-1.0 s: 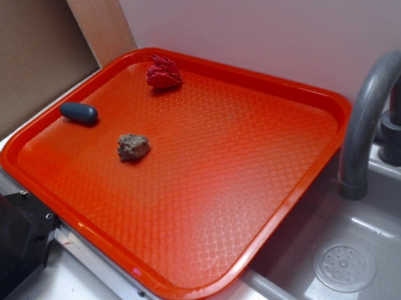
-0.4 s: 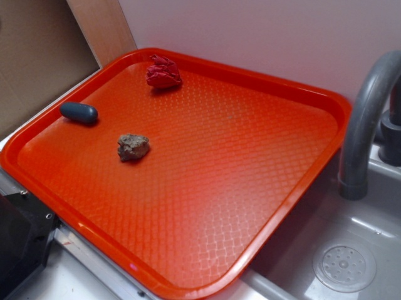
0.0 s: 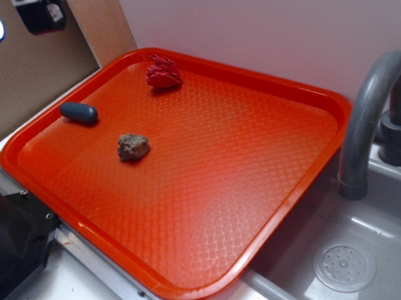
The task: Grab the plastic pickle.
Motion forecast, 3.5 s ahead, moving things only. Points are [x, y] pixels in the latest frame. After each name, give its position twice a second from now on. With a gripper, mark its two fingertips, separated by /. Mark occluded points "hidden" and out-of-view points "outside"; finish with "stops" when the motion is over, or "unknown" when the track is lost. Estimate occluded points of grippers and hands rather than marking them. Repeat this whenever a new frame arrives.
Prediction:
dark green plastic pickle: [79, 112] [79, 112] [79, 112] [79, 112] [79, 112] [81, 110] [80, 108] [80, 35]
robot's right gripper: outside/[43, 23] [15, 86]/[63, 66] [43, 97]/[80, 75] [57, 106]/[91, 85] [70, 122]/[102, 102] [77, 121]/[98, 108] [76, 112]/[100, 100] [77, 42]/[107, 29]

